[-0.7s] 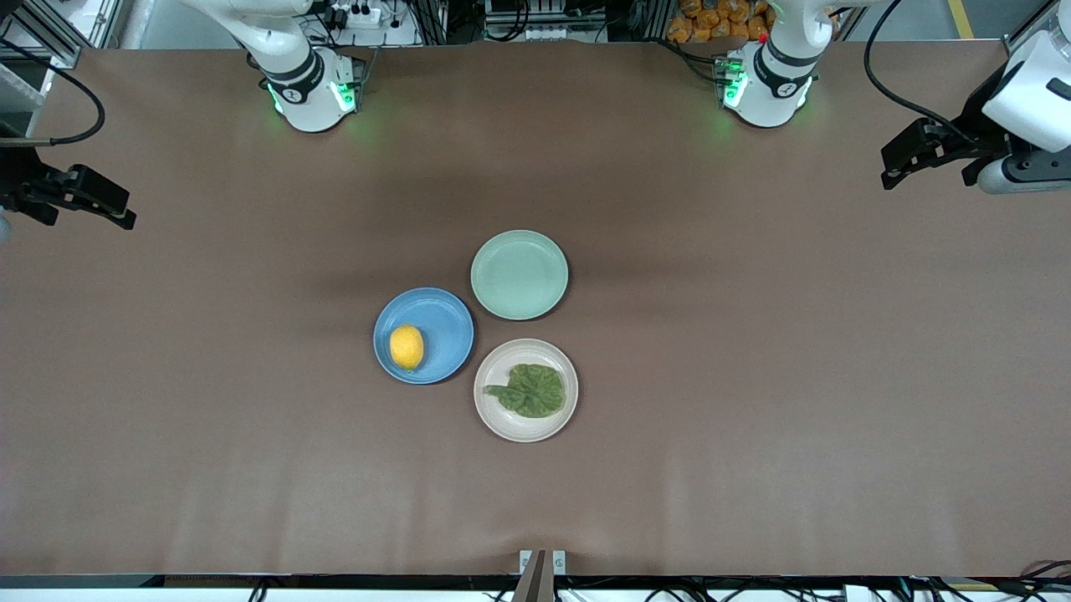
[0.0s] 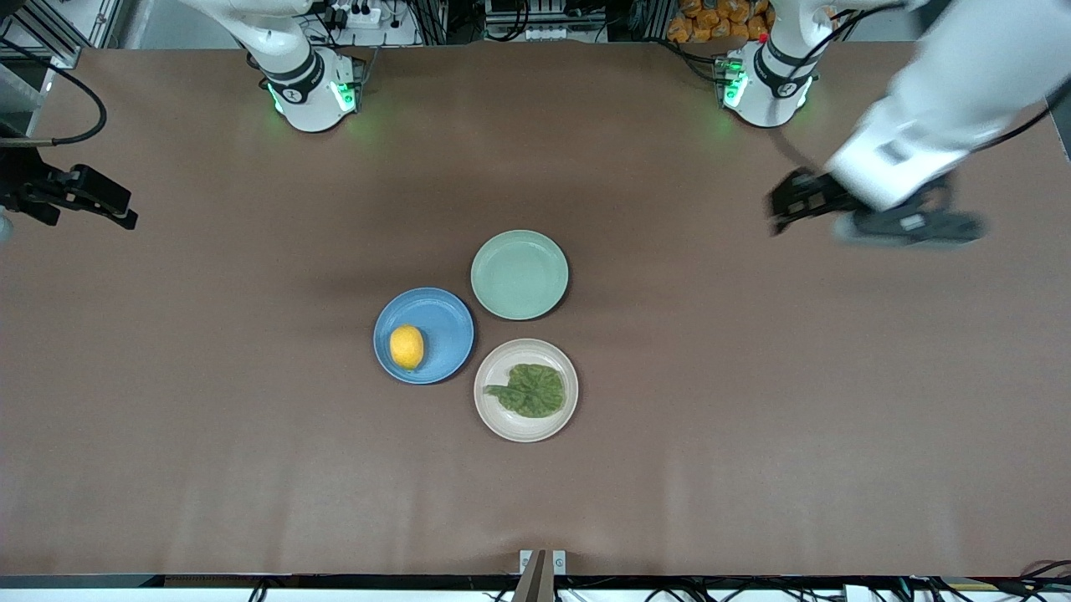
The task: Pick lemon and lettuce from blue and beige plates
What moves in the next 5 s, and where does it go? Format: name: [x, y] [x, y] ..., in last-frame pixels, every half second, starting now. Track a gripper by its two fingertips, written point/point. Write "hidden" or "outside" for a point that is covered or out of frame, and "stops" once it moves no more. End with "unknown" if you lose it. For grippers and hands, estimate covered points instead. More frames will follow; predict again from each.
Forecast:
yellow lemon: [407, 346] [407, 346] [407, 346] [407, 346] [407, 346] [406, 346] [405, 346] [338, 339] [276, 334] [260, 332] [264, 331]
robot's left gripper: [780, 229]/[849, 233] [577, 313]/[633, 326] [492, 334]/[536, 355] [485, 351]/[525, 372] [495, 366]/[535, 388] [499, 374]/[539, 395] [497, 373]/[534, 394] [503, 381]/[522, 392] [510, 388]/[511, 388] [543, 383]/[544, 384] [579, 358]/[580, 359]
robot's right gripper: [62, 220]/[133, 223] [64, 220]/[135, 223] [123, 261]/[186, 261] [278, 347]/[329, 342] [347, 348]/[392, 346] [378, 344]/[421, 344] [392, 346]/[420, 346] [350, 341]/[379, 339] [242, 335]/[271, 331] [249, 332]/[277, 329] [228, 332]/[271, 327]

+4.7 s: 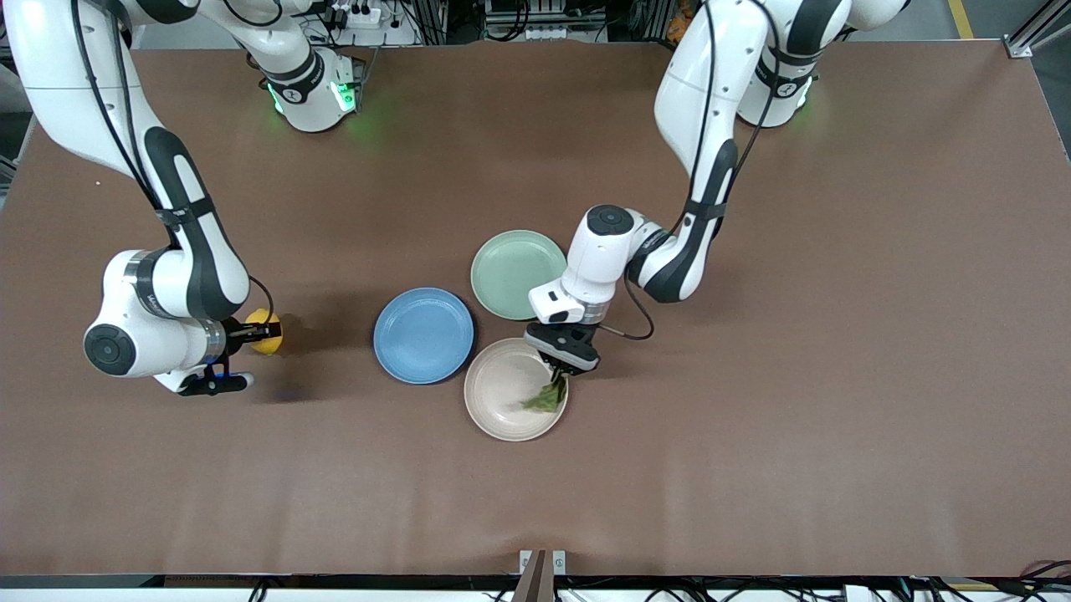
green lettuce leaf: [549, 386] hidden hidden hidden [787, 355] stops
robot's left gripper: [555, 380]/[556, 381] [609, 340]/[610, 341] [780, 332]/[781, 333] [794, 343]/[795, 343] [774, 361]/[797, 365] [786, 331]/[847, 339] [842, 262]/[915, 269] [888, 198]/[967, 203] [895, 194]/[971, 199] [911, 196]/[988, 199] [912, 199]/[989, 201]
robot's right gripper: [249, 332]/[277, 329] [206, 334]/[252, 328] [125, 307]/[183, 300] [117, 214]/[179, 221] [102, 199]/[163, 208] stops

